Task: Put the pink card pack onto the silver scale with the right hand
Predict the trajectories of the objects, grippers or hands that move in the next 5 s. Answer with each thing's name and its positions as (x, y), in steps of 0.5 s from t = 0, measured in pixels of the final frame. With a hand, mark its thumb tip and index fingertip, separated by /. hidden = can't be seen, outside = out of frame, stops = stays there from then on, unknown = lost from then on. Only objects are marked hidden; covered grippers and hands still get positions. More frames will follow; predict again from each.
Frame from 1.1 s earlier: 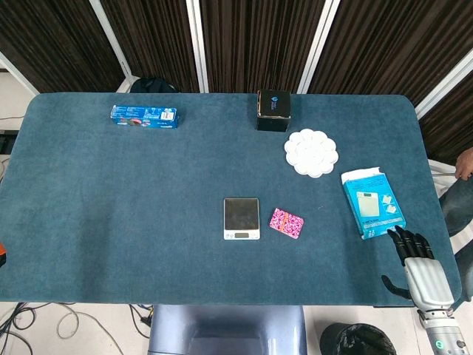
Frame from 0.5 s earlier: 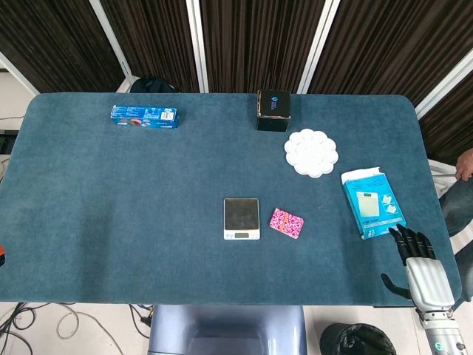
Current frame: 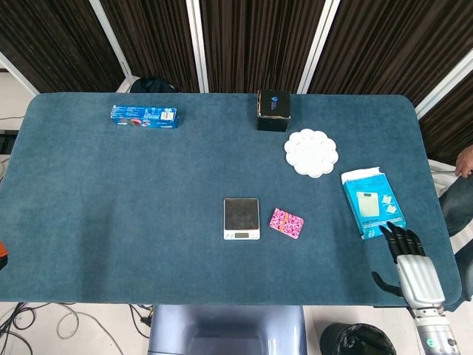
pink patterned card pack: (287, 223) (287, 223) (287, 223) (287, 223) (287, 223) (287, 223) (282, 218) (266, 212) (246, 208) (243, 210) (235, 212)
right robot hand: (374, 273)/(381, 226) (339, 251)/(342, 206) (293, 248)/(293, 207) (285, 239)/(287, 203) (283, 237)/(285, 205) (284, 234)/(287, 205) (280, 230)/(282, 200) (265, 225)/(267, 193) (246, 220)/(244, 189) (242, 222)/(239, 191) (234, 224)/(231, 194)
bystander's human hand: (457, 175)/(465, 177) (457, 172)/(466, 175) (458, 177)/(467, 179) (457, 177)/(466, 180) (446, 168)/(453, 171) (437, 163)/(441, 167) (441, 166)/(445, 169) (444, 168)/(450, 172) (449, 170)/(456, 174) stops

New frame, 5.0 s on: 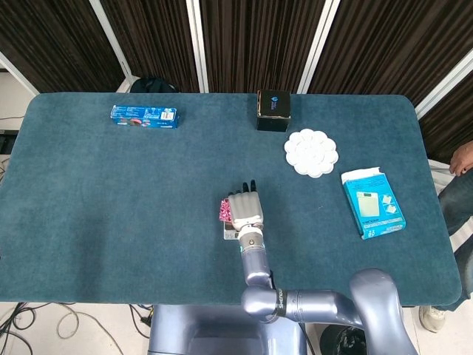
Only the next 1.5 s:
right robot hand: (234, 224)/(231, 194) (232, 223)/(226, 184) (256, 212)/(253, 167) (293, 200)/(293, 152)

